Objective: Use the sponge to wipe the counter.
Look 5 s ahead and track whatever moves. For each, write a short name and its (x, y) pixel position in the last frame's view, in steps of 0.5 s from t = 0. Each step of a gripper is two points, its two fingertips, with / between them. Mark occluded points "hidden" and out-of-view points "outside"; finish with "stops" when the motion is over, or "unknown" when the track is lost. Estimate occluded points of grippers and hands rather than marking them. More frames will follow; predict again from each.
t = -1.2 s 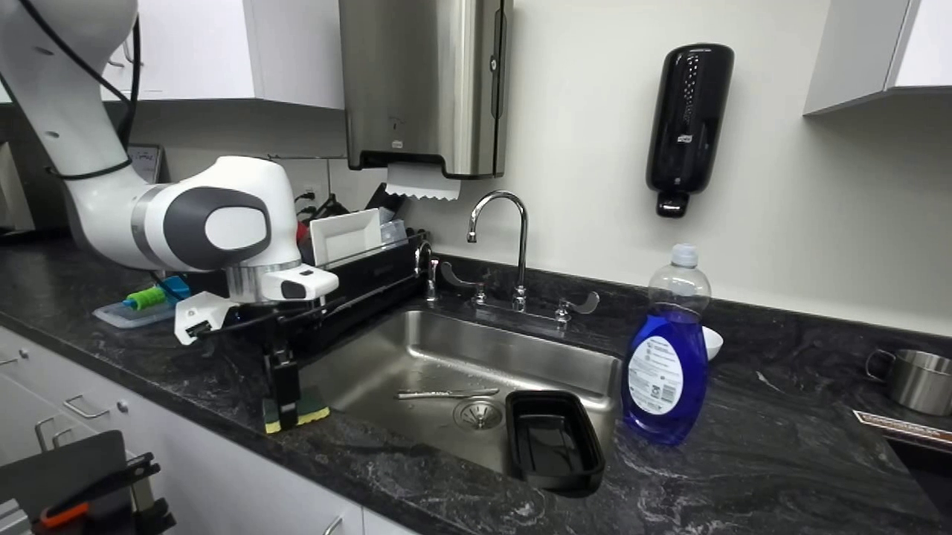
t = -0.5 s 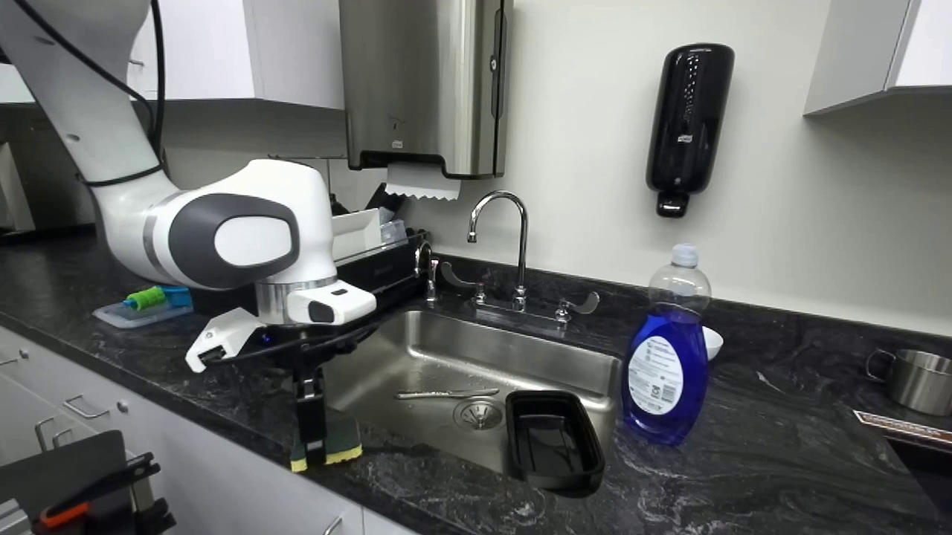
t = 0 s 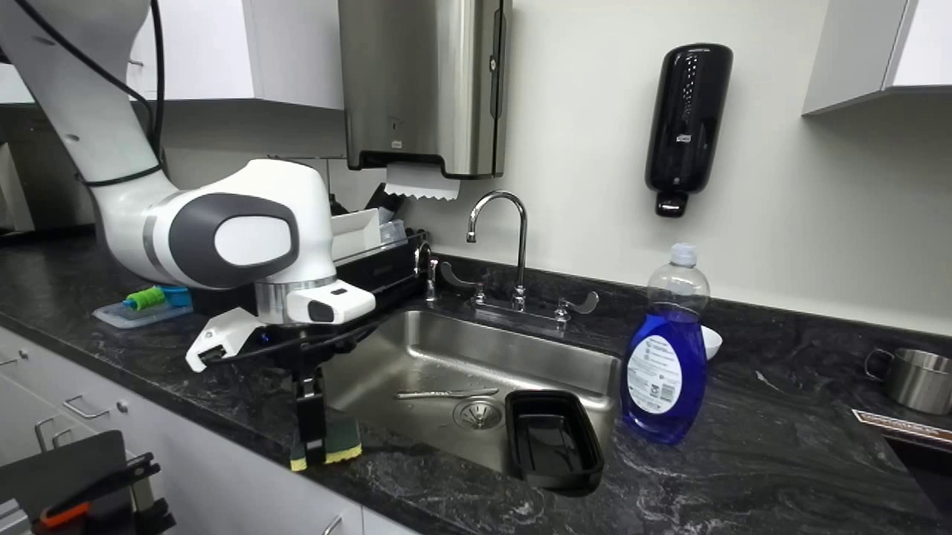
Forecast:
green and yellow sponge: (324, 447) (323, 443) (327, 438) (350, 431) (392, 430) (445, 452) (497, 469) (542, 454) (612, 486) (630, 488) (622, 492)
gripper: (316, 460)/(313, 434) (315, 456)/(310, 432) (317, 453)/(311, 429) (338, 441)/(331, 419) (382, 443)/(374, 419) (433, 465)/(422, 436) (490, 495)/(471, 457) (536, 477)/(509, 438) (616, 518)/(567, 466) (658, 515)/(601, 467) (627, 520)/(581, 475)

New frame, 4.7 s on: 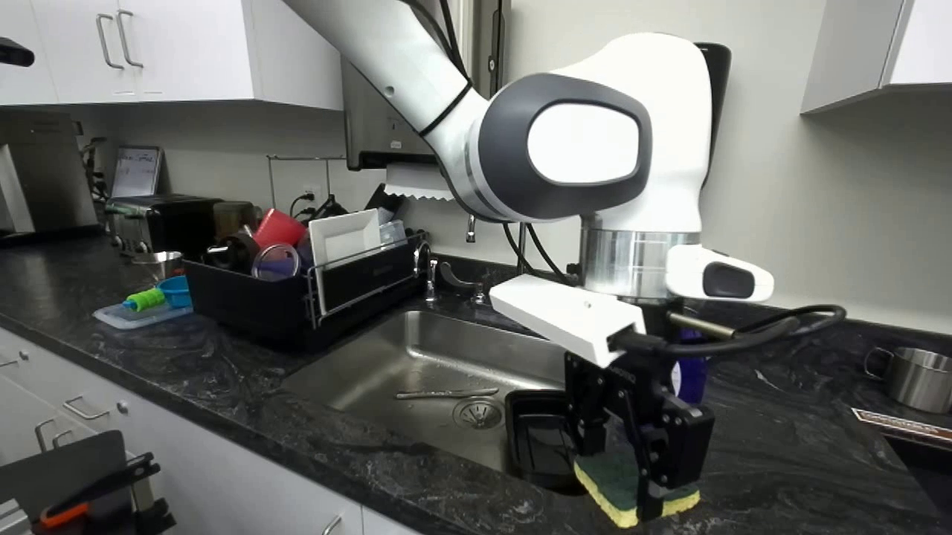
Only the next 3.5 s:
green and yellow sponge: (635, 486) (617, 500) (625, 523) (628, 532) stops
gripper: (646, 514)/(594, 468) (625, 530)/(580, 485) outside/(589, 508) outside/(589, 500) outside/(593, 489) (634, 520)/(565, 461) (559, 442)/(497, 401) (481, 401)/(429, 372)

